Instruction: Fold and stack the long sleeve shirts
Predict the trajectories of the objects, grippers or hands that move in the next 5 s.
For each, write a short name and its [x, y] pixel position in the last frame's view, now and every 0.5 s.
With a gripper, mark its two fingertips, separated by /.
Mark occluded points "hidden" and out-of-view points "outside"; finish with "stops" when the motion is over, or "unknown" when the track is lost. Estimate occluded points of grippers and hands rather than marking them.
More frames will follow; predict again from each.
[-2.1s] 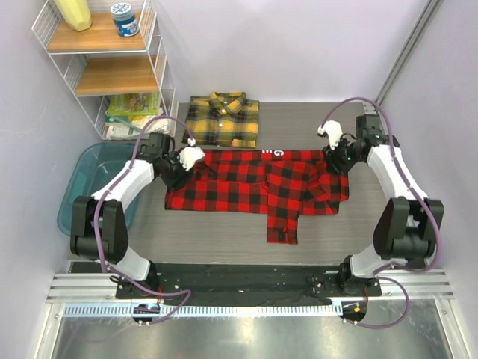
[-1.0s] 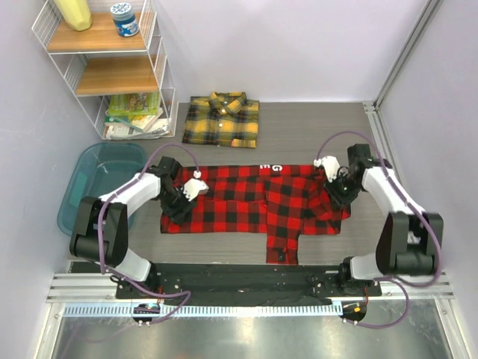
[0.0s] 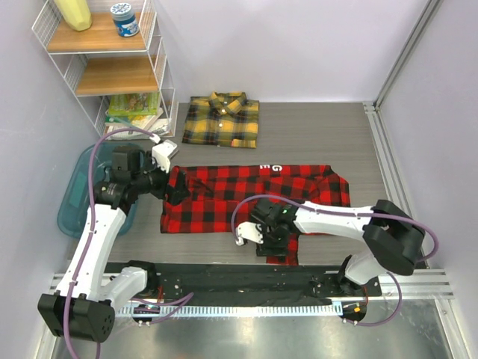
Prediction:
robot's left gripper: [169, 179]/[190, 192] [167, 179]/[188, 191] [182, 184]/[200, 191] [221, 197]/[234, 194] [241, 190]/[243, 189] [219, 188]/[219, 188] [208, 203]/[208, 203] [212, 180]/[212, 180] [194, 197]/[195, 197] [178, 185]/[186, 186] [184, 201]/[195, 200]
robot's right gripper: [277, 255]/[275, 238] [270, 243]/[270, 243] [251, 173]/[251, 173] [241, 181]/[242, 180] [242, 180]/[242, 179] [269, 165]/[280, 157] [303, 197]/[312, 193] [311, 205]/[318, 201] [312, 206]/[320, 201] [311, 195]/[320, 190] [313, 204]/[321, 199]

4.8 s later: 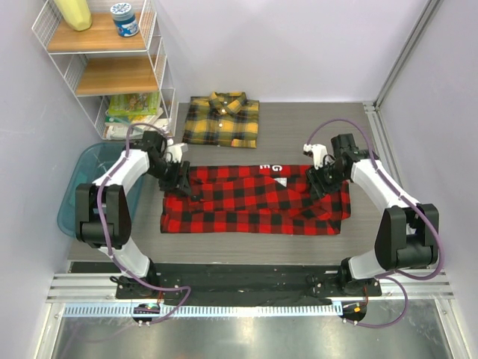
red and black plaid shirt: [255, 200] [255, 200] [255, 200] [255, 200] [255, 200] [270, 186] [277, 181] [286, 191] [295, 200] [291, 187] [287, 179]
robot's left gripper: [181, 195]/[192, 195] [191, 201]/[194, 200] [188, 200]/[188, 200] [185, 188]/[185, 188] [176, 188]/[187, 190] [173, 164]/[191, 177] [232, 176]/[235, 191] [241, 197]/[242, 206] [251, 204]/[264, 221] [241, 179]/[254, 195] [238, 161]/[250, 183]
robot's right gripper: [311, 198]/[319, 194] [315, 207]/[323, 202] [318, 208]/[326, 204] [311, 199]/[317, 196] [294, 208]/[297, 206] [322, 174]/[325, 172] [324, 126]/[332, 123] [321, 174]/[326, 173] [319, 175]/[323, 174] [300, 151]/[303, 150] [310, 124]/[329, 109]

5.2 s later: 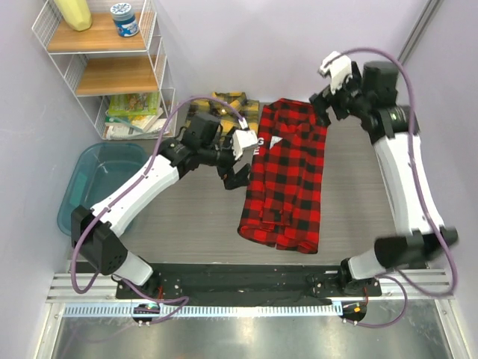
red and black plaid shirt: [286, 176] [287, 176] [287, 176] [288, 174] [289, 175] [290, 179] [291, 179] [289, 183] [289, 183] [289, 178] [290, 166]
robot's left gripper: [243, 158]/[250, 183] [238, 207]/[231, 234] [248, 216]/[238, 239] [260, 214]/[248, 236] [260, 220]/[258, 224] [248, 243]/[248, 243] [254, 233]/[245, 251] [256, 242]/[256, 242] [255, 233]/[255, 233] [257, 223]/[257, 223] [269, 175]/[269, 175]
robot's right gripper: [314, 113]/[337, 92] [316, 248]/[314, 223] [320, 260]/[312, 240] [312, 250]/[309, 239] [303, 230]/[303, 230] [315, 242]/[315, 241] [315, 244]/[315, 244] [316, 245]/[316, 244] [317, 241]/[317, 241] [316, 230]/[316, 230] [318, 189]/[318, 189]

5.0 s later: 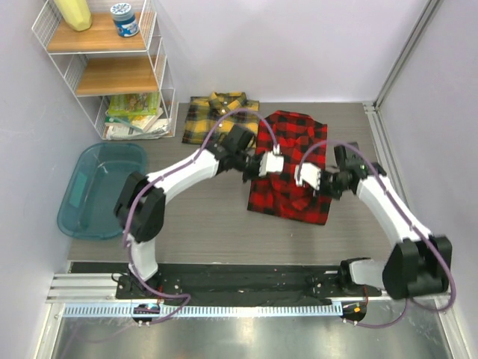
red and black plaid shirt: [290, 166] [289, 156] stops
robot's left gripper: [268, 179]/[268, 179] [264, 161]/[264, 161] [264, 161]/[264, 162] [242, 133]/[252, 142] [244, 163]/[257, 171] [248, 163]/[262, 167] [260, 160]/[262, 160] [258, 154]/[258, 154] [247, 151]/[259, 154] [253, 170]/[265, 171] [276, 197]/[285, 194]
robot's right gripper: [319, 193]/[319, 193] [312, 168]/[312, 168] [314, 169]/[316, 162] [323, 150]/[333, 141] [314, 181]/[322, 179] [313, 174]/[325, 174] [317, 168]/[317, 168] [318, 163]/[318, 163] [316, 155]/[327, 155] [280, 175]/[283, 175] [279, 182]/[281, 184]

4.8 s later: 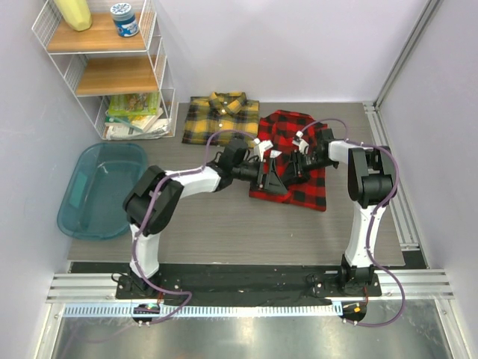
red and black plaid shirt: [289, 159] [288, 161] [288, 161] [288, 162] [288, 162] [288, 163] [288, 163] [288, 164] [285, 176] [280, 204] [279, 212]
robot's left gripper: [277, 192]/[287, 191] [272, 200]/[281, 195] [276, 187]/[285, 184] [268, 193]/[277, 188] [272, 173]/[281, 171] [269, 168]/[277, 164] [254, 168]/[265, 179] [259, 199]/[258, 218] [277, 197]/[277, 203] [272, 234]/[272, 235] [267, 250]/[267, 250]
robot's right gripper: [279, 182]/[281, 183] [278, 182]/[281, 183] [289, 178]/[293, 179] [294, 208]/[297, 211] [302, 181]/[304, 183] [299, 171]/[302, 173] [299, 168]/[303, 169] [280, 175]/[283, 174] [280, 176]/[283, 175] [275, 190]/[281, 188] [298, 160]/[304, 158]

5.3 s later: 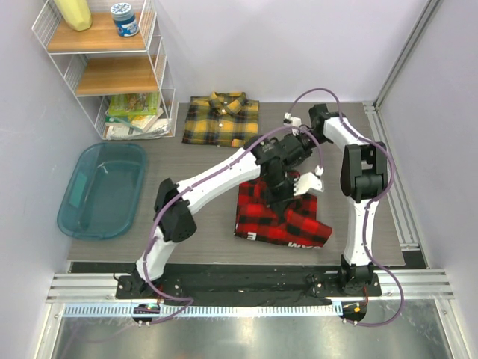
red and black plaid shirt: [279, 208] [277, 205] [274, 202] [277, 201] [278, 198] [278, 197] [278, 197] [274, 198] [261, 202] [248, 206] [246, 206]
robot's left gripper: [281, 215]/[281, 215] [273, 193]/[273, 194] [271, 187]/[270, 188] [276, 178]/[276, 179] [276, 170]/[276, 176] [248, 142]/[257, 160] [264, 149]/[271, 166] [277, 170]/[280, 184] [243, 179]/[248, 195] [257, 166]/[262, 180] [262, 173]/[265, 184]
robot's right gripper: [284, 166]/[289, 164] [279, 165]/[281, 163] [277, 170]/[277, 170] [276, 173]/[276, 172] [275, 174]/[276, 173] [295, 139]/[306, 137] [318, 182]/[321, 185] [308, 186]/[311, 189] [290, 190]/[294, 192] [283, 191]/[286, 193] [283, 196]/[286, 198]

